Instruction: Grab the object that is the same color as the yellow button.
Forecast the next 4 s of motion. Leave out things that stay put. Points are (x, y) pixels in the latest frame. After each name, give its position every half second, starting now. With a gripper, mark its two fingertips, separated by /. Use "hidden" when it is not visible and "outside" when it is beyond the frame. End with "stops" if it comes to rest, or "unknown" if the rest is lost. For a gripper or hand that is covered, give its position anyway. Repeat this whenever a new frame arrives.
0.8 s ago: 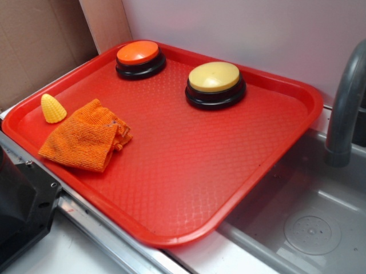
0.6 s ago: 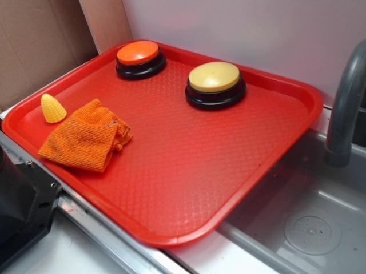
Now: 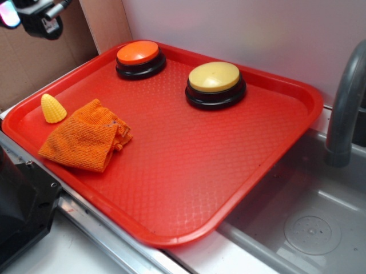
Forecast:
yellow toy corn: (53, 109) (53, 110) (53, 113) (52, 116) (51, 119) (51, 119) (51, 119) (51, 118) (53, 97)
robot's right gripper: (11, 26)/(46, 34) (10, 77)/(48, 79) (44, 109)/(78, 111) (58, 110)/(79, 113) (55, 72)/(70, 74) (14, 83)/(50, 87) (24, 114)/(58, 119) (46, 121)/(72, 126) (53, 101)/(76, 104)

